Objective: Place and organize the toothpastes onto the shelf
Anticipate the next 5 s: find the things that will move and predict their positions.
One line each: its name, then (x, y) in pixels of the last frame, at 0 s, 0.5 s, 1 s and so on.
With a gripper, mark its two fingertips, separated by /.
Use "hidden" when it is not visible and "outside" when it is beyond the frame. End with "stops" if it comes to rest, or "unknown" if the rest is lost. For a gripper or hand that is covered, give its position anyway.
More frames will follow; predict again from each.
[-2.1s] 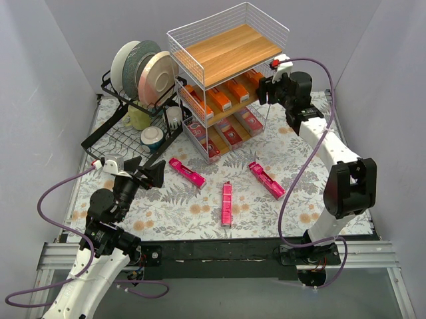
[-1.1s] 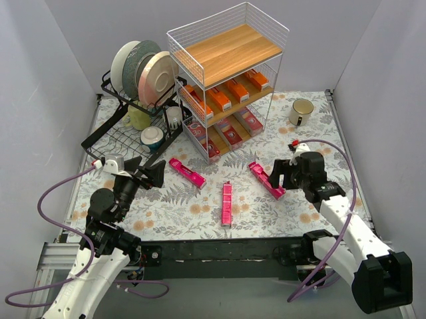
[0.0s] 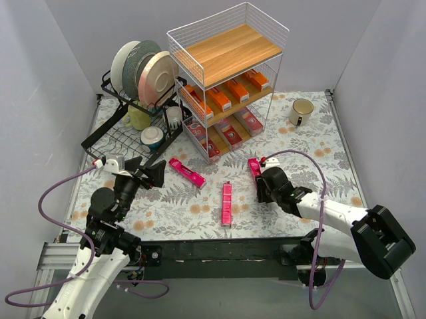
pink toothpaste box: (258, 178) (251, 176) (248, 175) (249, 177) (254, 162) (268, 110) (268, 50) (254, 42) (255, 39) (259, 36) (261, 35)
robot's right gripper: (258, 193)/(267, 191) (246, 189)/(258, 184) (249, 194)/(261, 189) (250, 191)/(258, 188) (254, 182)/(262, 180) (271, 134)/(281, 131) (273, 75)/(284, 70) (258, 51)/(270, 43) (261, 49)/(273, 41) (265, 43)/(277, 35) (265, 48)/(282, 38)

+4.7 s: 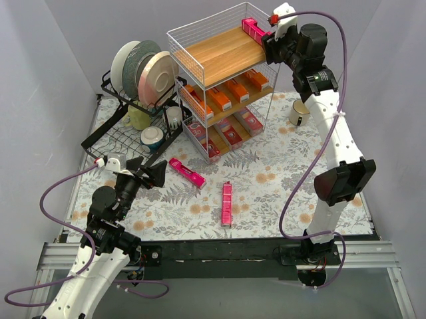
pink toothpaste box: (226, 205) (226, 205) (226, 205) (226, 205) (228, 204) (230, 201) (230, 197) (231, 197) (232, 196) (231, 197) (226, 203)
robot's left gripper: (142, 157)/(165, 160) (142, 157)/(165, 160) (142, 157)/(165, 160) (142, 157)/(165, 160) (143, 157)/(166, 159) (145, 157)/(167, 159) (160, 166)/(179, 159) (182, 185)/(199, 170) (206, 183)/(226, 169) (206, 193)/(223, 185) (208, 193)/(216, 189)
robot's right gripper: (263, 44)/(278, 35) (268, 53)/(289, 41) (252, 120)/(273, 109) (221, 198)/(238, 188) (222, 207)/(238, 201) (227, 203)/(235, 198) (225, 198)/(233, 191) (225, 190)/(243, 178) (255, 188)/(278, 185) (260, 188)/(283, 186) (248, 191)/(269, 186)

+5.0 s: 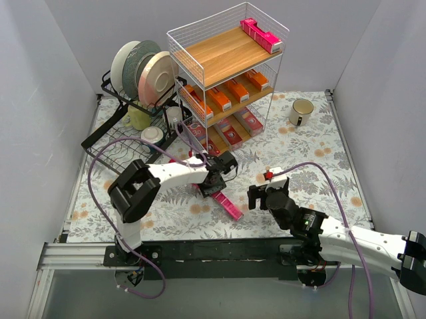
pink toothpaste box: (226, 203) (223, 201) (224, 190) (226, 184) (226, 183) (226, 183) (235, 159) (249, 105) (246, 49) (225, 43) (227, 49)
robot's left gripper: (208, 193)/(216, 189) (206, 190)/(212, 186) (209, 175)/(214, 170) (210, 170)/(214, 165) (211, 169)/(214, 164) (209, 169)/(216, 161) (177, 154)/(192, 141) (154, 145)/(181, 144) (163, 155)/(189, 159) (156, 153)/(183, 155) (157, 154)/(184, 156)
robot's right gripper: (248, 191)/(269, 186) (235, 200)/(253, 190) (230, 206)/(243, 193) (227, 204)/(239, 191) (227, 201)/(238, 189) (229, 195)/(234, 189) (237, 182)/(243, 177) (257, 125)/(267, 120) (248, 55)/(258, 49) (232, 59)/(240, 54) (234, 60)/(245, 52)

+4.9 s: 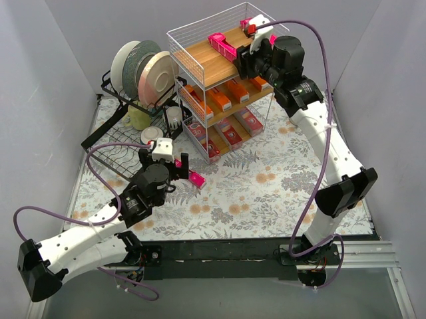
pink toothpaste box: (187, 173) (187, 173) (187, 173) (187, 173) (187, 173) (187, 173) (187, 173) (187, 173) (187, 173) (191, 170) (205, 158)
robot's left gripper: (157, 153)/(184, 156) (157, 154)/(184, 156) (157, 154)/(184, 156) (156, 153)/(183, 156) (153, 154)/(180, 154) (145, 155)/(170, 150) (143, 155)/(168, 149) (141, 155)/(166, 148) (138, 154)/(163, 146) (136, 153)/(161, 145) (132, 151)/(157, 142)
robot's right gripper: (234, 60)/(245, 53) (241, 57)/(250, 52) (239, 58)/(249, 52) (237, 56)/(247, 49) (235, 57)/(256, 45) (249, 122)/(268, 108) (219, 197)/(230, 180) (204, 201)/(215, 185) (190, 190)/(199, 177) (196, 192)/(200, 185) (209, 198)/(213, 191)

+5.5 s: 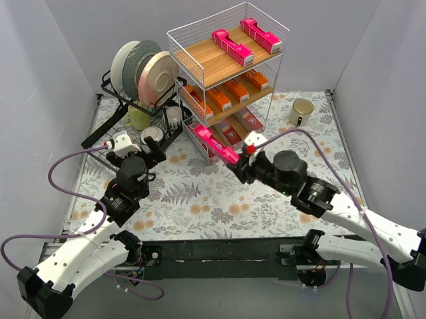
pink toothpaste box: (218, 146) (231, 89) (220, 60) (202, 59) (198, 60) stops
robot's left gripper: (130, 150)/(155, 140) (131, 150)/(155, 141) (131, 150)/(156, 141) (130, 150)/(155, 141) (131, 150)/(155, 141) (131, 150)/(155, 141) (130, 150)/(155, 140) (119, 147)/(145, 139) (89, 153)/(114, 145) (79, 161)/(103, 150) (75, 163)/(98, 152)
robot's right gripper: (227, 164)/(233, 156) (241, 113)/(250, 106) (220, 72)/(230, 67) (205, 72)/(215, 67) (201, 71)/(211, 66) (198, 72)/(209, 66) (208, 78)/(228, 66) (274, 120)/(304, 114) (310, 146)/(341, 148) (311, 148)/(342, 150) (314, 148)/(344, 151)

